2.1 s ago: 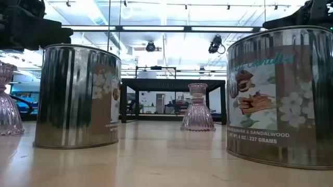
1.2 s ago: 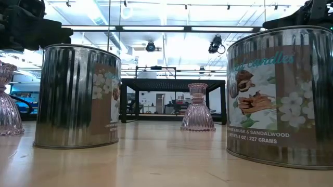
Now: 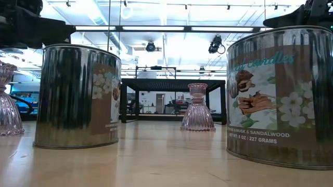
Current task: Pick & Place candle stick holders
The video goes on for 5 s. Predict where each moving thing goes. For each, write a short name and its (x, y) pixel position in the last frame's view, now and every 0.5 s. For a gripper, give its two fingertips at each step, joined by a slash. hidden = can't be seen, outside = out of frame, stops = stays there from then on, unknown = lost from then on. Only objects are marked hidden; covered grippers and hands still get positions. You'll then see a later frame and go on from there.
metal candle tin with orange label: hidden hidden hidden hidden hidden hidden hidden hidden hidden (235, 58) (206, 57)
robot's left gripper: (74, 30)/(65, 26) (79, 28)/(72, 22) (83, 17)/(78, 11) (79, 13)/(71, 5) (81, 16)/(75, 8) stops
robot's right gripper: (262, 24)/(257, 35) (259, 27)/(262, 38) (259, 26)/(269, 30) (259, 51)/(270, 50) (259, 85)/(270, 85) (263, 98)/(272, 98) (261, 100)/(266, 100) (265, 101)/(265, 101) (261, 87)/(261, 87) (244, 50)/(244, 50) (210, 48)/(210, 48)

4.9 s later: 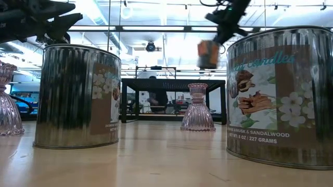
metal candle tin with orange label: (208, 55) (199, 66) (195, 69) (192, 72) (191, 74) stops
robot's right gripper: (215, 47)/(215, 47) (203, 59)/(203, 59) (200, 59)/(200, 59) (198, 64)/(198, 64) (196, 68)/(196, 68) (196, 68)/(197, 68) (194, 58)/(198, 59) (190, 49)/(193, 52) (204, 14)/(204, 16) (226, 12)/(227, 15) (237, 50)/(237, 54)

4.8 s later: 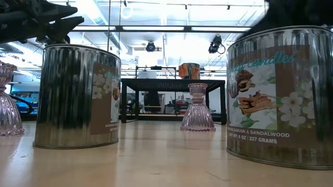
pink glass candlestick holder: (198, 109) (198, 109) (197, 109) (197, 105) (194, 87) (192, 69) (196, 49) (203, 28) (195, 57) (196, 64) (197, 66)
robot's right gripper: (236, 46)/(236, 48) (228, 59)/(228, 66) (214, 81)/(218, 89) (197, 89)/(205, 96) (182, 103)/(190, 106) (178, 83)/(182, 86) (191, 12)/(194, 17) (194, 25)/(197, 27) (186, 53)/(189, 55) (187, 61)/(190, 63) (187, 64)/(191, 66)

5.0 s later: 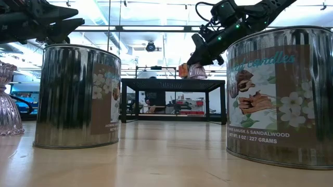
robot's left gripper: (83, 21)/(78, 14) (84, 22)/(78, 14) (84, 22)/(79, 14) (84, 22)/(79, 14) (90, 39)/(88, 34) (77, 63)/(79, 59) (69, 84)/(76, 80) (66, 93)/(75, 94) (76, 82)/(83, 80) (59, 86)/(69, 86) (60, 97)/(70, 96)
robot's right gripper: (187, 64)/(191, 66) (188, 66)/(191, 68) (186, 65)/(193, 70) (185, 59)/(192, 64) (194, 45)/(200, 51) (198, 40)/(203, 47) stops

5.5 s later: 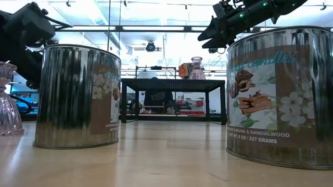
robot's left gripper: (68, 100)/(77, 101) (74, 101)/(76, 101) (79, 97)/(79, 97) (87, 86)/(89, 86) (88, 80)/(100, 77) (98, 89)/(111, 85) (115, 97)/(126, 94) (113, 99)/(124, 96) (113, 101)/(124, 97) (110, 98)/(121, 95) (107, 100)/(118, 97)
robot's right gripper: (198, 40)/(202, 47) (198, 40)/(202, 47) (198, 40)/(202, 47) (198, 40)/(202, 47) (197, 38)/(201, 46) (195, 34)/(200, 41) (195, 33)/(199, 39) (195, 33)/(198, 39) (195, 33)/(198, 39) (195, 34)/(199, 39) (195, 36)/(198, 41)

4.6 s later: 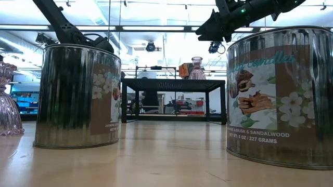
robot's left gripper: (108, 99)/(119, 97) (108, 100)/(118, 98) (112, 98)/(115, 98) (113, 96)/(113, 96) (110, 96)/(114, 96) (114, 96)/(121, 94) (115, 96)/(123, 94) (113, 96)/(122, 95) (110, 97)/(122, 95) (113, 103)/(125, 101) (115, 102)/(125, 102)
robot's right gripper: (195, 34)/(199, 39) (195, 38)/(198, 43) (193, 39)/(197, 45) stops

